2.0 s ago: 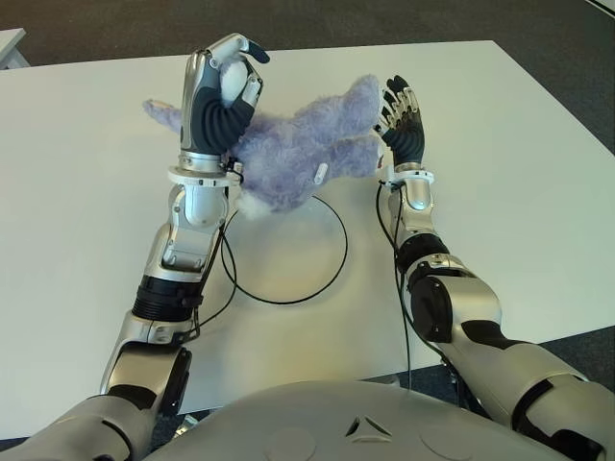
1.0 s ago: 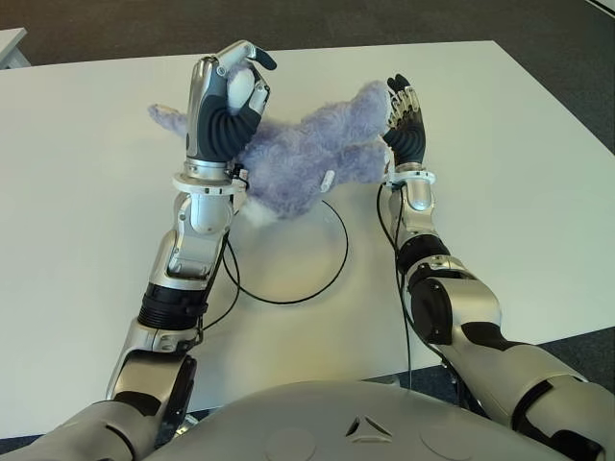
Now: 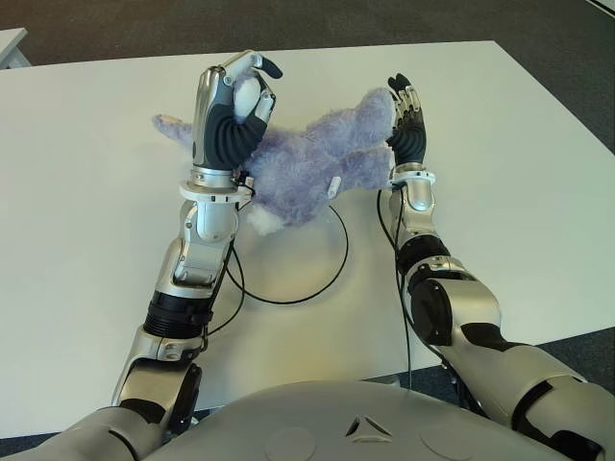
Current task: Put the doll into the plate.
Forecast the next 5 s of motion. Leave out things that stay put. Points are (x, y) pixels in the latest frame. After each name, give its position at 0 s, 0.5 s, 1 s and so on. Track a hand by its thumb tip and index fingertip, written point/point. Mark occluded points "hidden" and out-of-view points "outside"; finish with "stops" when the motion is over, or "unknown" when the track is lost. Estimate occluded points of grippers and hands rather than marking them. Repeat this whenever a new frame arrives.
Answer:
purple plush rabbit: (285, 158) (288, 159) (287, 162) (288, 162) (287, 164) (284, 169) (281, 171) (280, 172) (278, 174) (277, 177) (275, 180)
left robot hand: (257, 73)/(282, 76) (257, 74)/(282, 77) (256, 79)/(281, 81) (254, 78)/(279, 80) (253, 81)/(278, 82) (251, 88)/(275, 88) (248, 92)/(273, 92) (248, 94)/(272, 94) (248, 97)/(272, 97) (249, 100)/(273, 100) (249, 104)/(273, 104)

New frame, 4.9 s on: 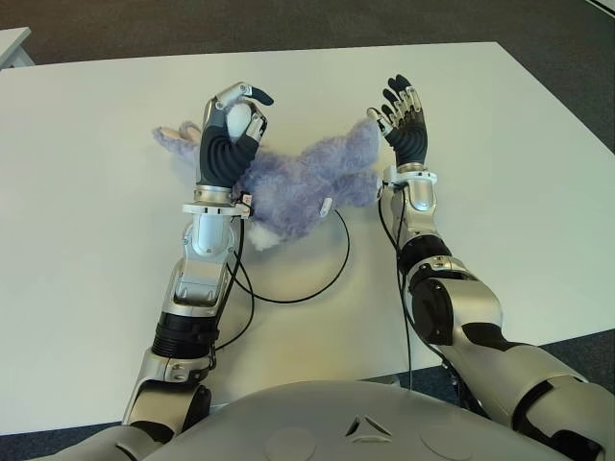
purple plush rabbit: (276, 180) (274, 183) (274, 187) (274, 188) (274, 191) (274, 193) (276, 197) (286, 202) (299, 206) (303, 207) (304, 206)
black-rimmed white plate: (284, 247) (284, 247) (284, 247) (284, 247) (284, 247) (284, 247) (287, 248) (298, 253) (312, 259) stops
left robot hand: (249, 103)/(273, 103) (249, 109)/(273, 109) (250, 116)/(272, 116) (252, 123)/(274, 123) (253, 128)/(275, 128) (255, 133)/(277, 133) (259, 139)/(279, 139) (267, 149)/(286, 150) (275, 161)/(294, 162) (279, 164)/(297, 163) (283, 164)/(298, 156)

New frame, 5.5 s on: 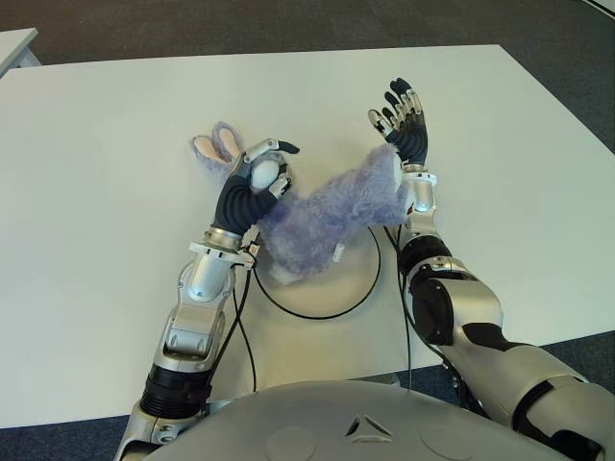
left robot hand: (286, 164)/(299, 150) (312, 184)/(289, 118) (311, 189)/(286, 115) (308, 189)/(285, 114) (300, 188)/(281, 111) (291, 180)/(273, 105) (282, 176)/(260, 95) (254, 167)/(234, 78) (223, 149)/(209, 55) (211, 135)/(200, 43) (207, 126)/(191, 33)

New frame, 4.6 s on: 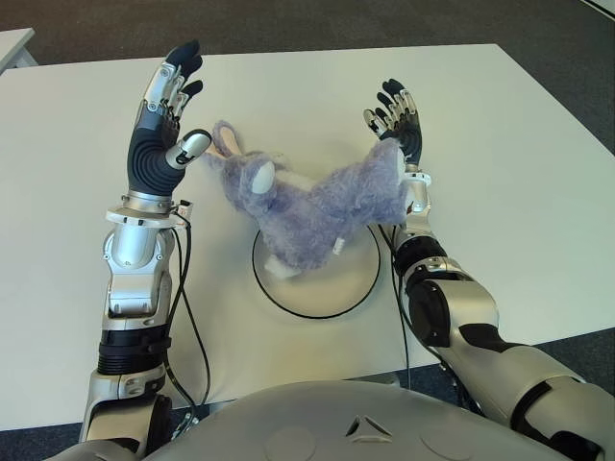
left robot hand: (209, 134)/(198, 41) (207, 124)/(189, 31) (197, 108)/(178, 38) (188, 93)/(166, 45) (182, 81)/(158, 53) (187, 82)/(168, 64) (193, 84)/(177, 75) (192, 86)/(176, 81) (191, 89)/(176, 86) (193, 91)/(176, 89) (196, 92)/(177, 91)
right robot hand: (365, 110)/(391, 80) (366, 110)/(390, 81) (366, 110)/(392, 79) (365, 109)/(394, 77) (366, 109)/(396, 75) (367, 109)/(401, 73) (369, 109)/(406, 70) (370, 108)/(408, 70) stops

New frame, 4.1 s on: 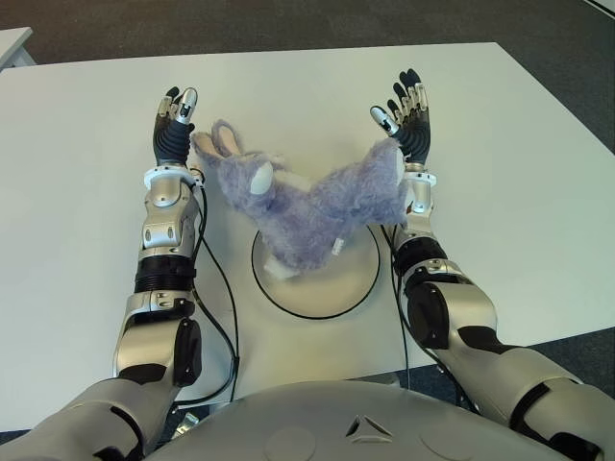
left robot hand: (191, 89)/(176, 87) (194, 91)/(176, 90) (196, 93)/(177, 92) (199, 94)/(178, 94) (206, 103)/(187, 105) (208, 103)/(190, 106) (209, 102)/(191, 105) stops
right robot hand: (372, 108)/(410, 69) (373, 107)/(411, 69) (374, 106)/(412, 69) (376, 106)/(413, 69) (375, 107)/(411, 71) (369, 112)/(401, 81) (364, 116)/(392, 91) (359, 118)/(383, 99) (356, 120)/(380, 101) stops

